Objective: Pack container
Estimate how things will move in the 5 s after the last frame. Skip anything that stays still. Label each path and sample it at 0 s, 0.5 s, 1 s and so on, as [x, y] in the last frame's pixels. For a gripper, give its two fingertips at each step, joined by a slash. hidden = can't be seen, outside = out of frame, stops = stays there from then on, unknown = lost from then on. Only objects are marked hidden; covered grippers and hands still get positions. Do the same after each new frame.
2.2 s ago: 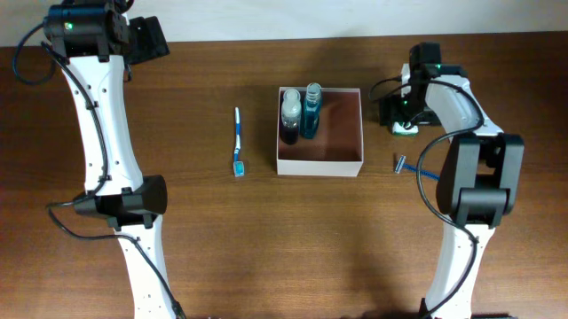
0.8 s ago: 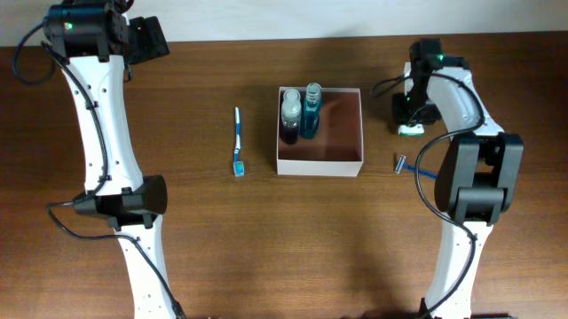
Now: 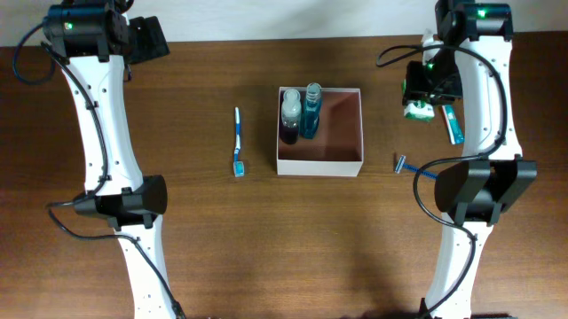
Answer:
green and white soap box: [418, 101] [394, 107] [370, 113] [351, 118] [347, 119] [340, 123] [339, 128] [336, 133] [334, 139] stops
robot's right gripper: [403, 103]/[420, 105] [370, 95]/[387, 95] [349, 109]/[366, 110] [339, 120]/[355, 122] [337, 119]/[352, 120] [329, 124]/[346, 125] [327, 127]/[345, 128] [325, 128]/[347, 129] [346, 115]/[370, 117] [383, 102]/[420, 104] [447, 101]/[492, 104]

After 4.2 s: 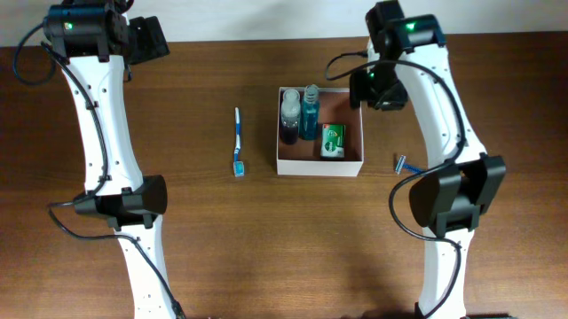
robot's right gripper: [354, 106]/[380, 108] [414, 104]/[459, 107] [450, 91]/[493, 92] [444, 94]/[484, 90] [438, 110]/[476, 106] [434, 116]/[471, 111] [433, 117]/[470, 113] [431, 121]/[467, 117] stops

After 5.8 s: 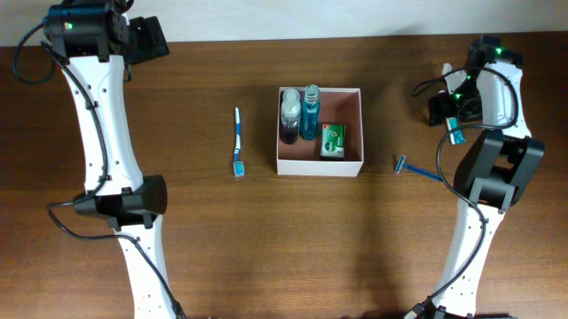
teal toothpaste tube: [451, 117] [450, 117] [450, 118] [447, 107] [426, 97] [390, 90] [357, 114] [346, 128] [339, 135] [343, 135] [344, 135]
robot's right gripper: [432, 124]/[460, 121] [440, 121]/[452, 120] [444, 120]/[449, 120] [442, 108]/[443, 108] [419, 97]/[420, 97] [384, 83]/[386, 83] [351, 113]/[353, 113] [341, 127]/[343, 127] [336, 125]/[343, 125] [357, 122]/[367, 124] [409, 106]/[429, 111]

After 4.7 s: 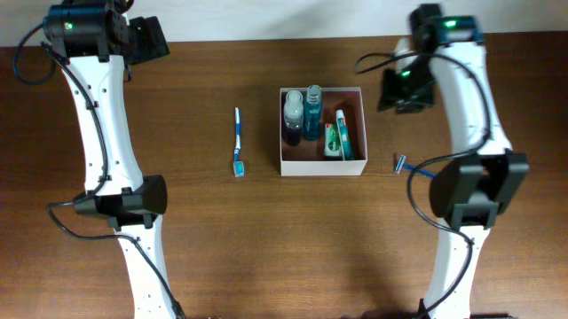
robot's right gripper: [381, 108]/[395, 111] [417, 109]/[443, 115] [427, 127]/[470, 135] [419, 158]/[460, 168] [388, 115]/[409, 149] [429, 119]/[440, 156] [455, 148]/[470, 183] [469, 151]/[474, 191] [429, 154]/[425, 189] [437, 145]/[431, 180] [432, 153]/[426, 187]

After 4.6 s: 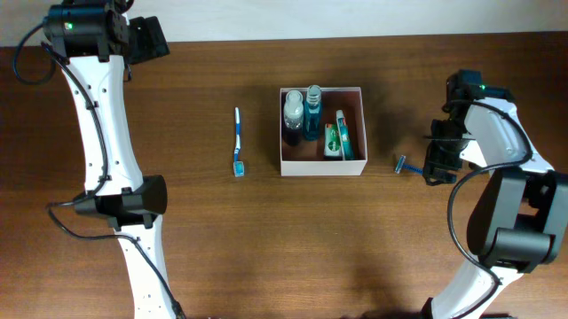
robot's right gripper: [436, 148]/[430, 182] [431, 154]/[425, 188] [428, 156]/[423, 190] [426, 158]/[421, 191] [421, 155]/[417, 189] [420, 157]/[417, 191] [421, 161]/[418, 193] [423, 164]/[421, 194] [424, 164]/[421, 195] [424, 164]/[421, 194] [425, 167]/[423, 186]

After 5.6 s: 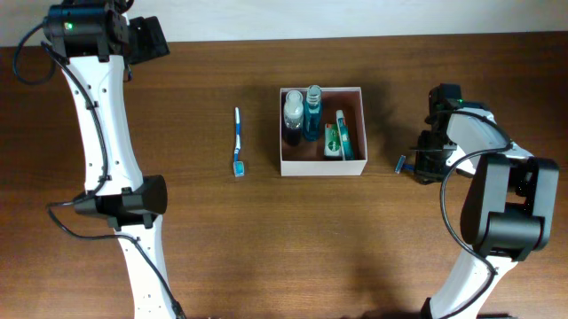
blue razor: [419, 170] [419, 170] [420, 167] [423, 149] [431, 109] [394, 92] [367, 108] [359, 121] [355, 132] [352, 138] [352, 138]
robot's right gripper: [425, 161]/[423, 182] [424, 166]/[423, 174] [423, 169]/[423, 170] [424, 162]/[424, 162] [438, 99]/[438, 99] [388, 82]/[388, 82] [359, 99]/[359, 99] [348, 113]/[356, 112] [337, 114]/[375, 111] [409, 99]/[449, 108] [472, 109]/[510, 131]

